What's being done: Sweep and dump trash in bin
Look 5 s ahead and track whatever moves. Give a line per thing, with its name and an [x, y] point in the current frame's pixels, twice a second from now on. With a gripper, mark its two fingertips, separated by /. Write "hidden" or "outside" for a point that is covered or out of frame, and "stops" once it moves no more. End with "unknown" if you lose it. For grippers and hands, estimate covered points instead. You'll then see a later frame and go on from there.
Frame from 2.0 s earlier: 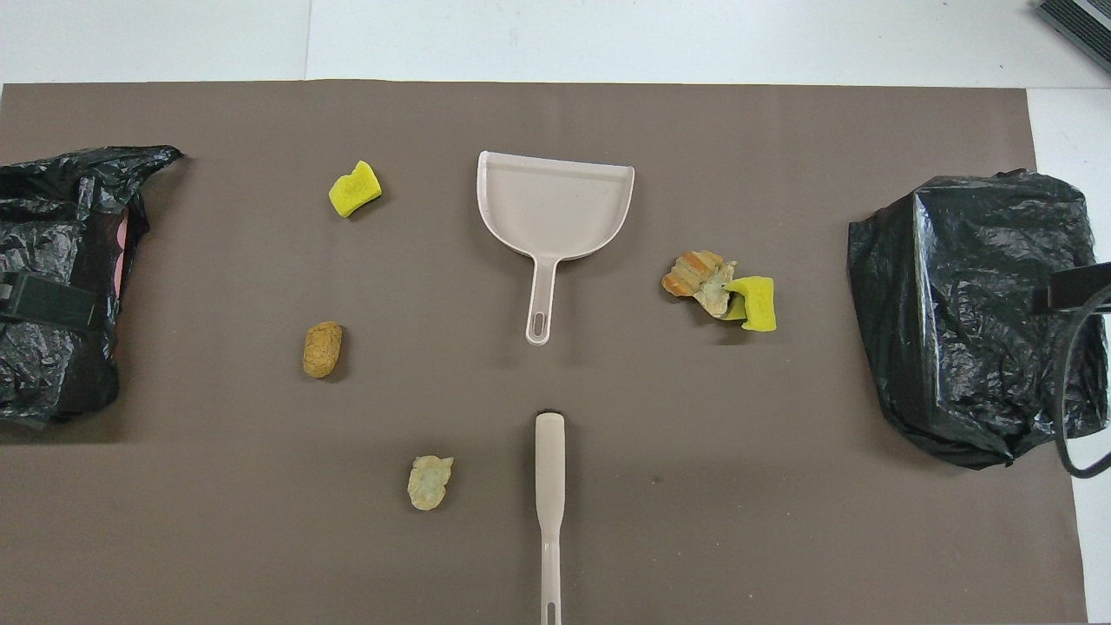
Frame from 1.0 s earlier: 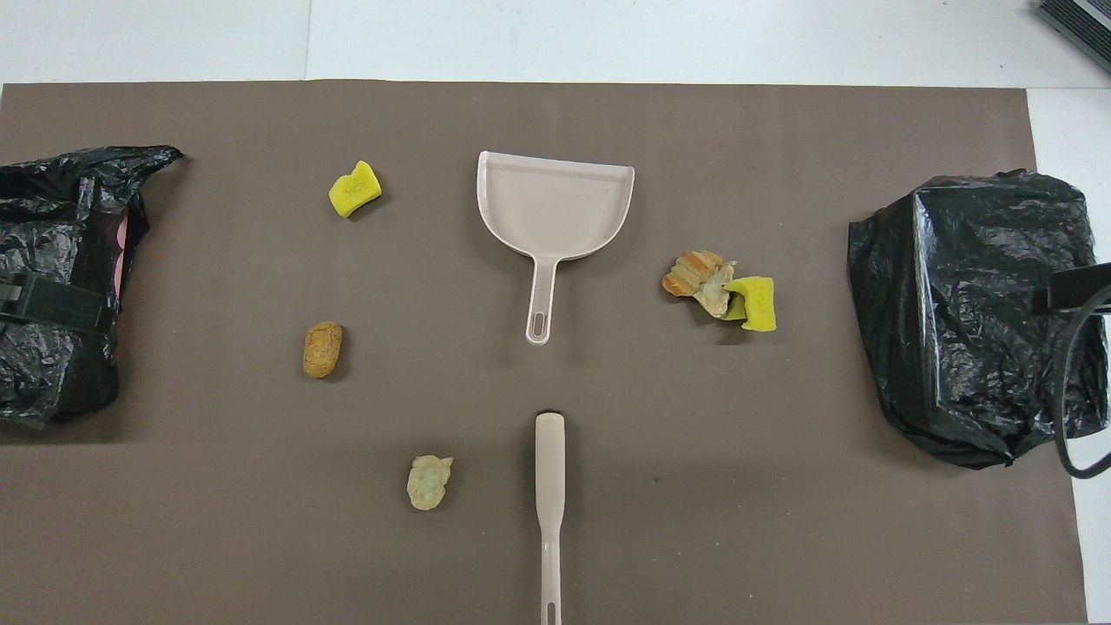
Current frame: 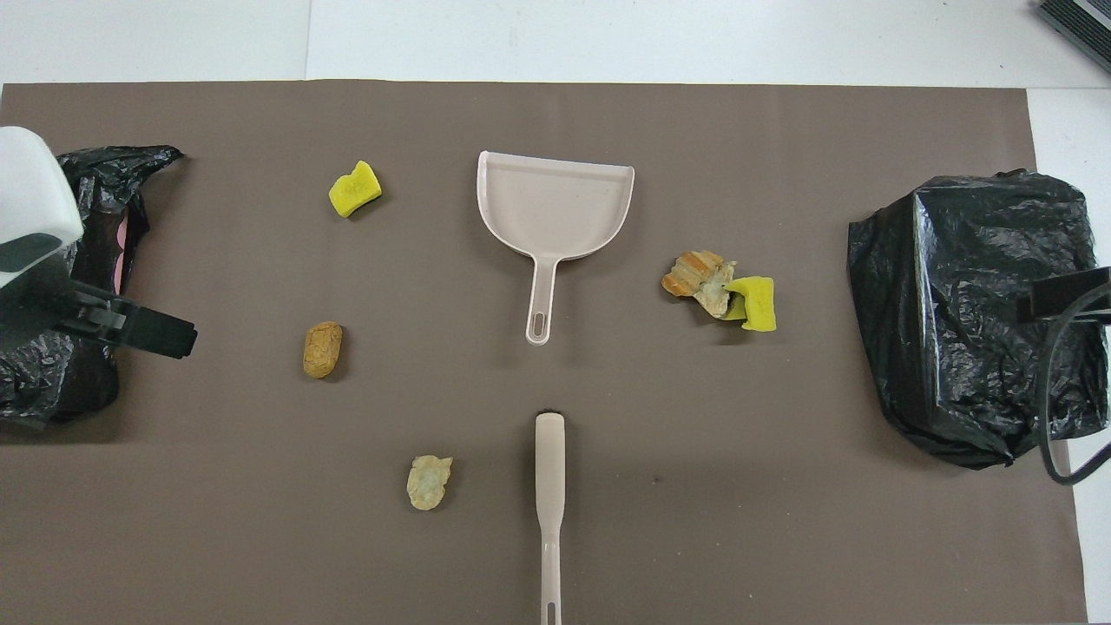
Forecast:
pale pink dustpan: [554, 215] [554, 215] [554, 215] [554, 215] [554, 215] [554, 215] [554, 215] [554, 215] [580, 218] [582, 214] [560, 217]
beige hand brush: [550, 516] [550, 516] [550, 516] [550, 516] [550, 516] [550, 516] [550, 516] [550, 516] [542, 519] [528, 511] [404, 398]
robot's left gripper: [276, 367]/[182, 338] [405, 424]/[321, 400] [486, 481]/[407, 459] [532, 515]/[460, 501] [570, 557]/[502, 549] [577, 579]/[521, 571] [570, 581]/[532, 574] [563, 585]/[529, 578] [543, 589]/[524, 584] [479, 550]/[458, 545] [373, 441]/[353, 434]
robot's right gripper: outside/[1015, 317] [1109, 342]/[1004, 338] [935, 288]/[855, 285] [767, 270]/[702, 255] [649, 290]/[587, 267] [613, 302]/[551, 276] [585, 314]/[524, 289] [579, 317]/[520, 294] [564, 315]/[542, 307] [585, 300]/[564, 299] [653, 309]/[635, 322]

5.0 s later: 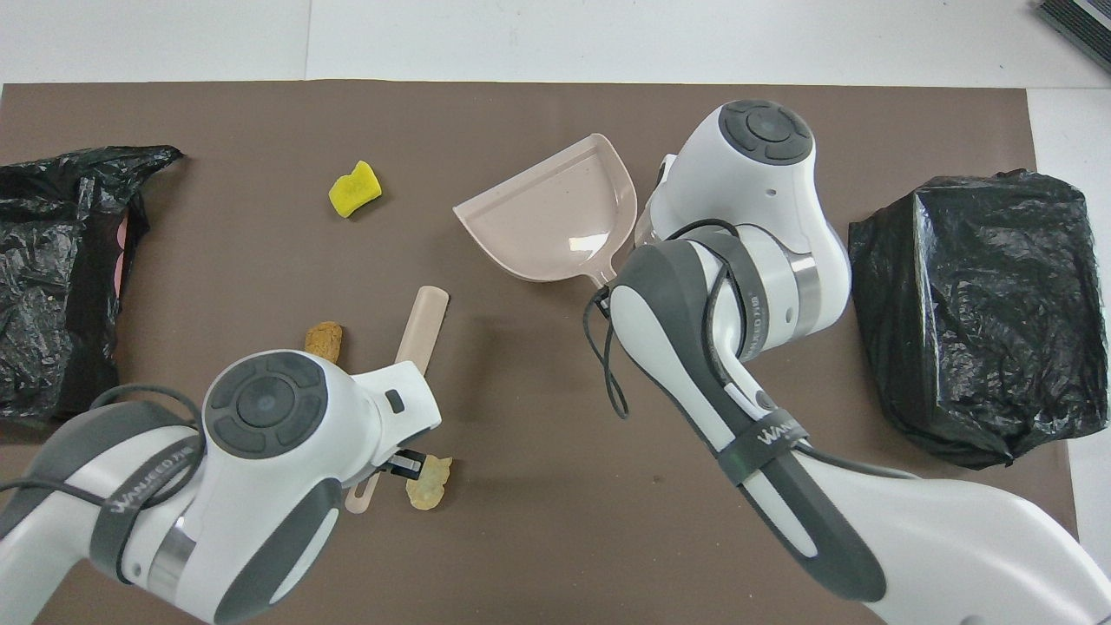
pale pink dustpan: [559, 217] [557, 330] [559, 347] [563, 351] [568, 354] [546, 361] [540, 365] stops
beige hand brush: [399, 394] [316, 265] [283, 188] [292, 184] [302, 181] [327, 223] [386, 293] [431, 352] [412, 364] [323, 374] [251, 393]
yellow sponge piece: [354, 189] [354, 189] [354, 189] [354, 189] [354, 189] [375, 218] [435, 287] [492, 347] [498, 352] [496, 357] [493, 361]
robot's left gripper: [370, 437]/[350, 430] [286, 325]/[268, 315] [247, 246]/[230, 234] [246, 224]/[229, 213] [267, 234]/[252, 223] [288, 270]/[274, 258] [345, 338]/[332, 326] [403, 407]/[388, 396] [365, 424]/[346, 414] [251, 432]/[228, 430] [255, 454]/[233, 456]
robot's right gripper: [656, 310]/[638, 323] [671, 351]/[666, 374] [672, 359]/[668, 381] [674, 367]/[669, 389] [677, 373]/[672, 395] [654, 386]/[648, 408] stops

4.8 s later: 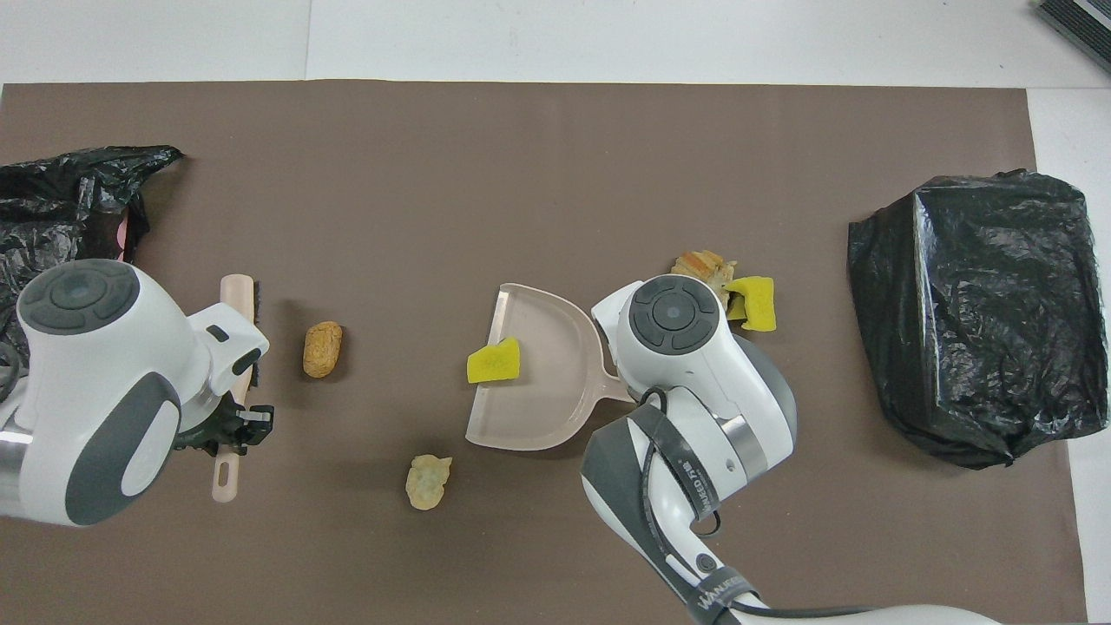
beige hand brush: [233, 384] [275, 405] [367, 432] [460, 462] [435, 500] [396, 549] [386, 569] [415, 556] [451, 545] [454, 482] [476, 400]
yellow sponge piece: [493, 361] [493, 361] [507, 360] [535, 360] [549, 361] [549, 361] [549, 361] [549, 361] [550, 359] stops
small brown bread roll: [321, 349] [330, 349] [401, 358] [497, 372] [505, 375] [505, 375] [505, 375] [505, 375] [505, 375] [506, 374] [521, 372]
pale mini croissant: [429, 481] [429, 481] [429, 481] hidden hidden [429, 481] [429, 481] [429, 481] [429, 478] [446, 436] [493, 383]
robot's left gripper: [239, 445]/[216, 447] [287, 468]/[265, 469] [405, 488]/[385, 488] [474, 517]/[454, 514] [441, 573]/[418, 573] [416, 619]/outside outside [483, 593]/[469, 610] [506, 536]/[497, 554] [496, 450]/[487, 467] [527, 443]/[511, 452]

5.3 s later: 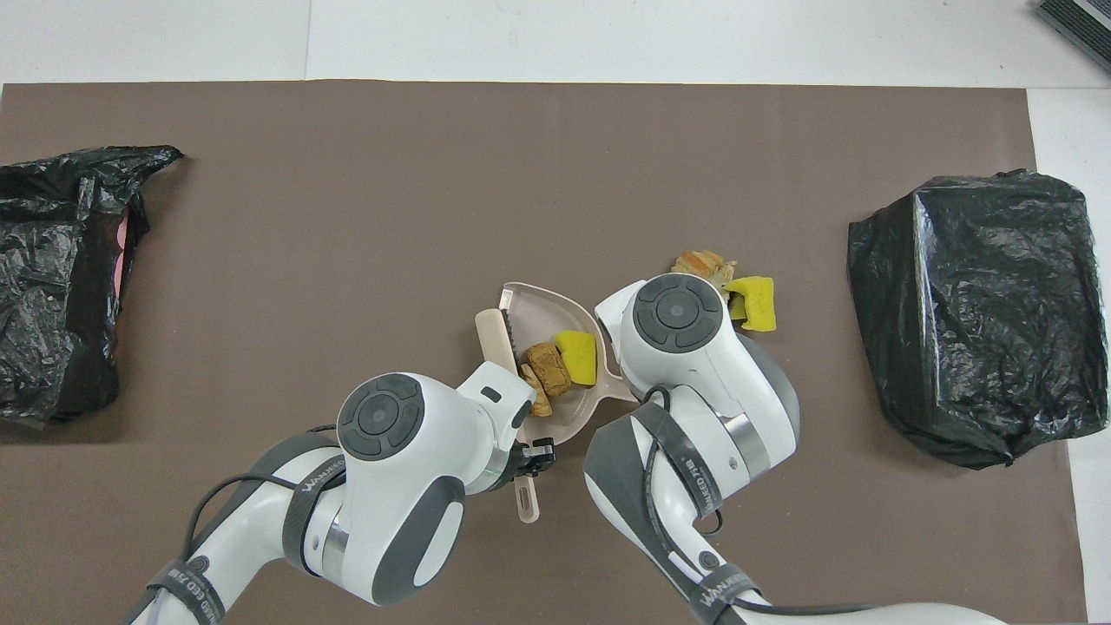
pale pink dustpan: [545, 368] [545, 368] [545, 368] [547, 367] [554, 362] [592, 337] [655, 298] [796, 273] [1020, 303] [1056, 301] [1089, 307]
beige hand brush: [507, 411] [488, 432] [450, 443] [456, 469] [468, 500] [490, 530] [524, 558] [543, 570] stops
yellow sponge piece: [576, 356] [576, 356] [576, 356] [577, 355] [583, 350] [623, 326] [690, 289] [826, 266] [1049, 294] [1079, 284] [1057, 281]
small brown bread roll: [549, 368] [547, 371] [547, 371] [549, 371] [554, 367] [593, 343] [658, 305] [792, 282] [1013, 313] [1049, 309] [1044, 320]
pale mini croissant: [531, 391] [525, 407] [514, 410] [515, 409] [520, 404] [557, 379] [618, 341] [750, 320] [970, 355] [1014, 354] [1044, 371]
robot's left gripper: [532, 465]/[514, 469] [489, 494]/[470, 494] [456, 501]/[436, 501] [471, 535]/[450, 536] [484, 581]/[464, 583] [516, 614]/[496, 617] outside stops
robot's right gripper: [653, 383]/[649, 405] [653, 383]/[649, 405] [653, 383]/[649, 405] [654, 383]/[649, 405] [666, 376]/[661, 397] [726, 342]/[719, 364] [842, 305]/[836, 328] [995, 304]/[989, 328] outside outside outside

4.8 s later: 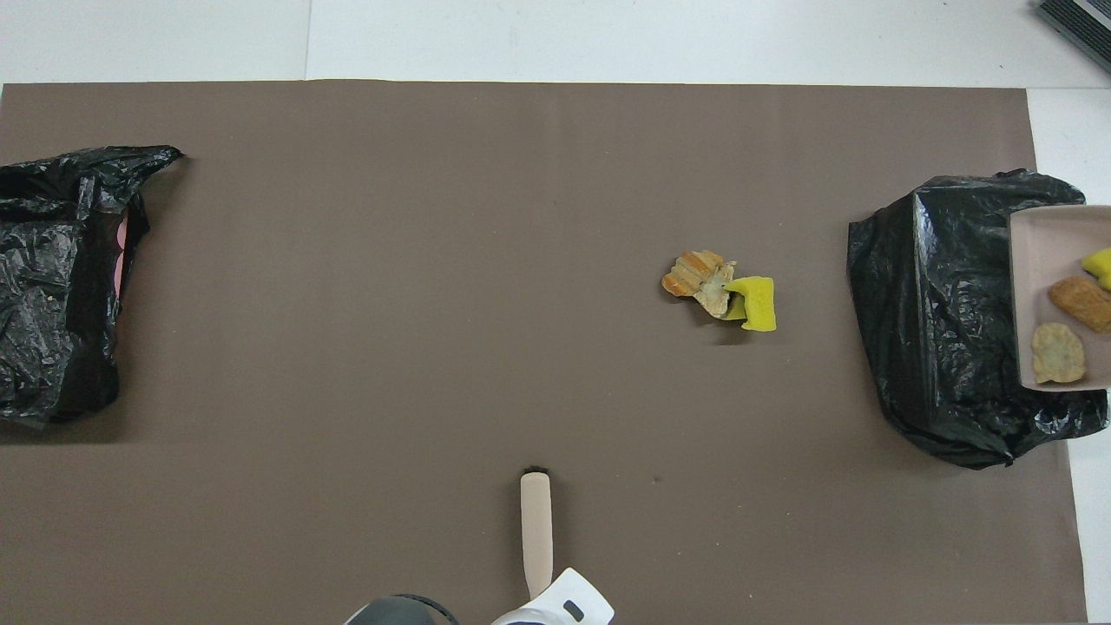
pale pink dustpan: [1090, 299] [1086, 316] [1083, 313] [1070, 272] [918, 214] [725, 215] [586, 232] [530, 238] stops
yellow sponge piece: [1106, 271] [1001, 292] [993, 290] [995, 295] [995, 295] hidden [995, 295] stops
small brown bread roll: [1083, 304] [997, 338] [983, 337] [967, 349] [967, 349] hidden [967, 349] stops
pale mini croissant: [1057, 352] [1028, 392] stops
robot's left gripper: outside outside [556, 556]/[487, 557] [450, 416]/[372, 409] [306, 332]/[213, 314] [171, 309]/[64, 289] [151, 318]/[44, 302] [111, 313]/[6, 305] [114, 326]/[8, 318] [115, 327]/[9, 319] [127, 319]/[24, 310]
robot's right gripper: outside outside outside outside [1075, 266]/[1057, 293] [799, 309]/[774, 322] [605, 319]/[581, 320] [534, 315]/[511, 313] [535, 322]/[513, 319] [577, 321]/[515, 316] [605, 375]/[528, 372]

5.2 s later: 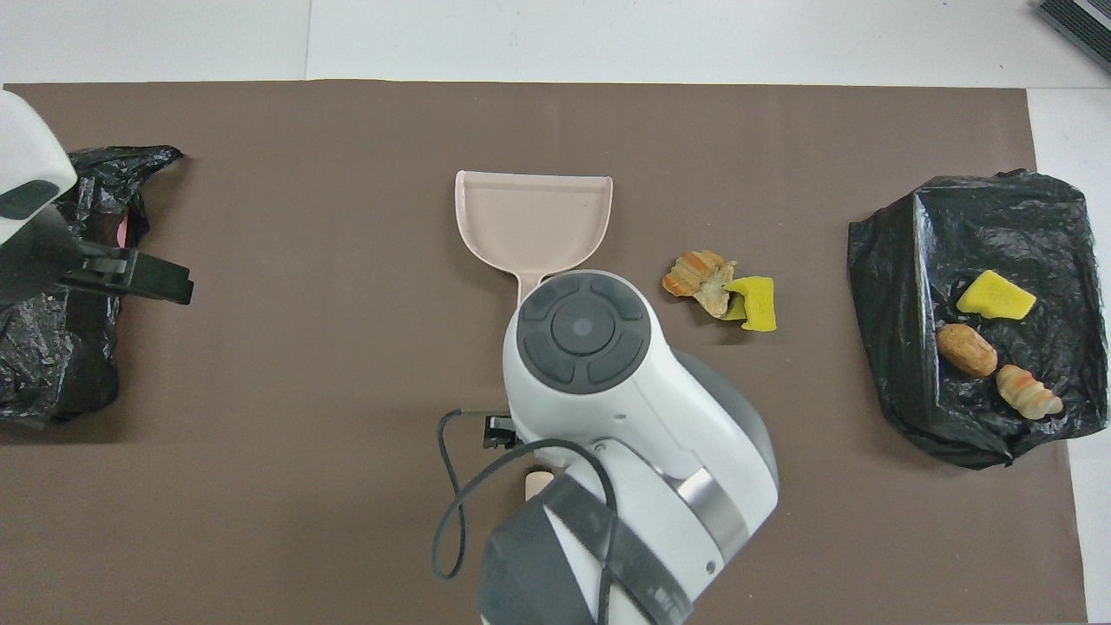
pale pink dustpan: [533, 233] [533, 233] [533, 233] [533, 233] [533, 233] [533, 233] [533, 232] [536, 225] [542, 232] [545, 251] [564, 292]
beige hand brush: [540, 569] [540, 569] [540, 569] [540, 569] [540, 569] [540, 569] [541, 569] [559, 563] [624, 520] [708, 456] [789, 327]
robot's left gripper: [180, 292]/[83, 279] [288, 241]/[204, 223] [386, 236]/[308, 222] [465, 244]/[394, 236] [537, 296]/[473, 290] [556, 313]/[497, 309] [528, 303]/[507, 301] [513, 292]/[492, 285] [480, 298]/[465, 283] [488, 316]/[480, 297] [490, 338]/[483, 319]
robot's right gripper: [604, 445]/[522, 442] [598, 583]/[520, 577] outside outside outside outside outside outside [680, 585]/[658, 584] [796, 442]/[775, 443] [836, 363]/[817, 368]

